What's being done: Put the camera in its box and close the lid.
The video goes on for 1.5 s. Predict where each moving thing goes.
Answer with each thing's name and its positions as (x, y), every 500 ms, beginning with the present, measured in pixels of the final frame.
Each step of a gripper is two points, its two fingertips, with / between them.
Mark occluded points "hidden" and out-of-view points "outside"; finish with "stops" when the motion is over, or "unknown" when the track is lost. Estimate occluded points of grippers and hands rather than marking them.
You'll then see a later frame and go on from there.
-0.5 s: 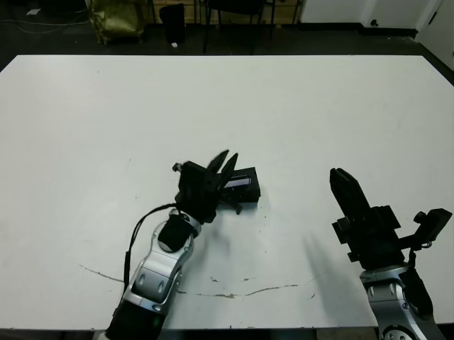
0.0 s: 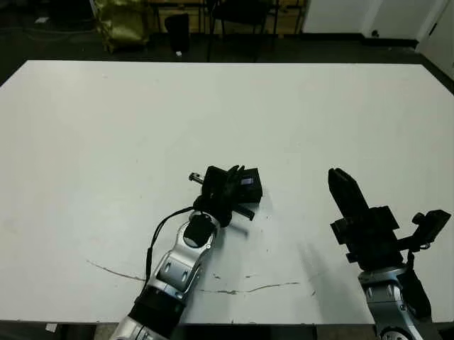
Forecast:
left gripper: (238, 166)/(244, 166) (251, 171)/(256, 171) (265, 176)/(268, 176) (219, 119)/(223, 119)

